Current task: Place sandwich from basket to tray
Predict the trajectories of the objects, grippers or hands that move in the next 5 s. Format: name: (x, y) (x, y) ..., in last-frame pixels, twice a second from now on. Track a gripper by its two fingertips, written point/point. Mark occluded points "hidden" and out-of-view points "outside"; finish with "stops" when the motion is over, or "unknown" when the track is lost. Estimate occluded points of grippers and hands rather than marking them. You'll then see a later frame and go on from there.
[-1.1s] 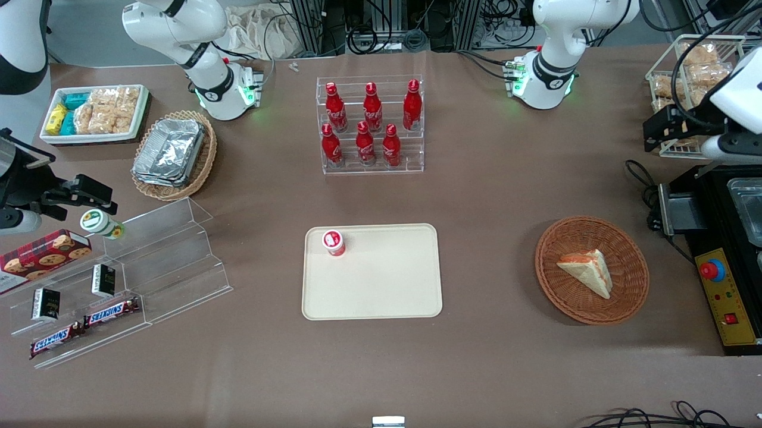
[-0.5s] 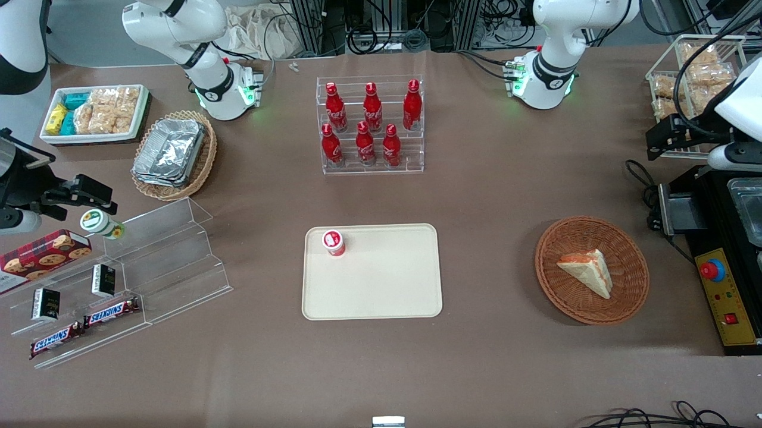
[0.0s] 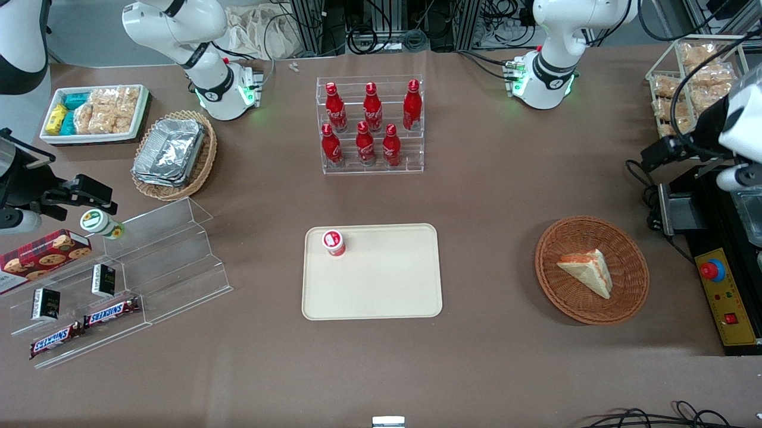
triangular sandwich: (588, 271) (588, 271) (588, 271) (588, 271) (599, 267) (584, 253) (513, 234) (441, 253) (420, 265) stops
gripper: (643, 171)/(693, 161) (619, 234)/(650, 210) (589, 266)/(609, 241) (578, 275)/(596, 251) (588, 273)/(595, 263) (603, 243)/(608, 238) (505, 219)/(514, 217) (436, 238)/(444, 239) (418, 248)/(424, 249) (416, 257)/(435, 259) (436, 258)/(475, 256)

